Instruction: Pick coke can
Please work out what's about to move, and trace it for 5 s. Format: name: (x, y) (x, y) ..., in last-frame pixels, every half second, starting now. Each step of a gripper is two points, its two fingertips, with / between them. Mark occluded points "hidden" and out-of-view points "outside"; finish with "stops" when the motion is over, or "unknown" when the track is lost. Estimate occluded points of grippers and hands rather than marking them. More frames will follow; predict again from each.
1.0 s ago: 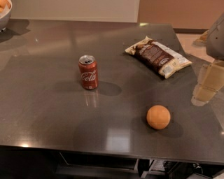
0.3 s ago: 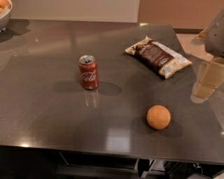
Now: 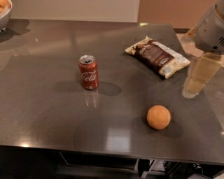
red coke can: (89, 72) (89, 72) (89, 72) (89, 72) (89, 72) (89, 72) (89, 72) (89, 72) (89, 72) (88, 72) (90, 67)
robot gripper: (188, 95)/(182, 39) (168, 92)/(162, 40) (147, 92)/(141, 42) (133, 91)/(130, 44) (120, 90)/(119, 46) (108, 88)/(110, 48) (101, 85)/(105, 47) (94, 82)/(99, 46) (89, 79)/(95, 50) (89, 74)/(91, 59) (91, 69)/(93, 55)

